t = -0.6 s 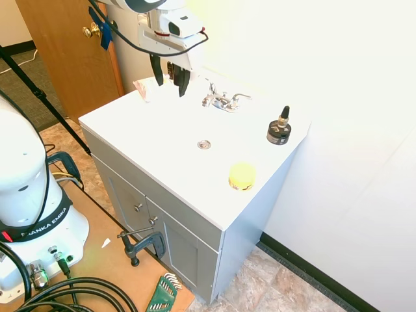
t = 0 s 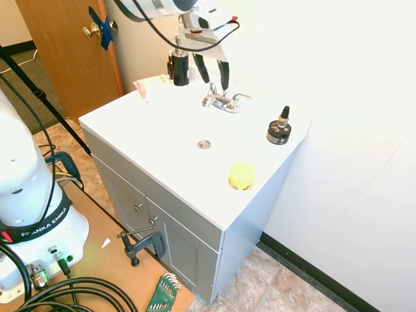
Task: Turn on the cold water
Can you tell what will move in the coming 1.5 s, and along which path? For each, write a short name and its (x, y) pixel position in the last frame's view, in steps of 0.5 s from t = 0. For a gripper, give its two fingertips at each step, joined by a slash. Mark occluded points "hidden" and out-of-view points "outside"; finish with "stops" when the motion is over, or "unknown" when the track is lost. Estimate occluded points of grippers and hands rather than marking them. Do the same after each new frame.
gripper: (219, 84)/(202, 77) (253, 87)/(238, 81) (262, 92)/(247, 87) (248, 102)/(233, 96)

